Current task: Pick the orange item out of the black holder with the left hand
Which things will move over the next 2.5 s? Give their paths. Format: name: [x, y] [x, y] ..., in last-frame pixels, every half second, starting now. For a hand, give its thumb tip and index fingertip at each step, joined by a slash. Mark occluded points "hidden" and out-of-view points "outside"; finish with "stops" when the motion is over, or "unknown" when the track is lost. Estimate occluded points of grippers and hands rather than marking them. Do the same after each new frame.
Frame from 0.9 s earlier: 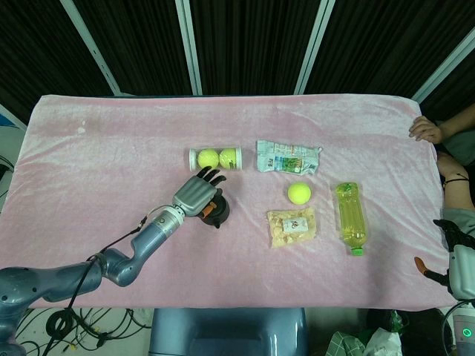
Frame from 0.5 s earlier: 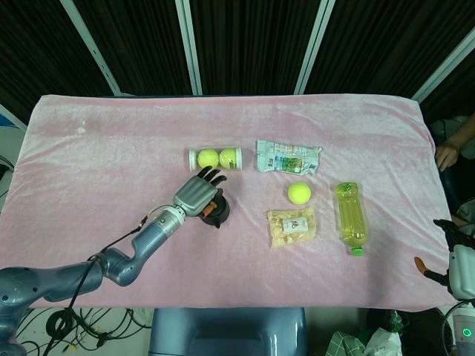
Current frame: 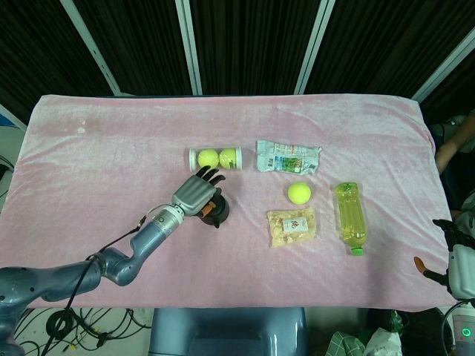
black teapot lid: [212, 205] [212, 205] [211, 200] [196, 187] [158, 194] [165, 202]
left robot hand: [214, 205]/[215, 198] [214, 205]/[215, 198] [213, 200]/[215, 193] [197, 187]/[199, 180] [159, 193]/[161, 185] [166, 202]/[168, 194]

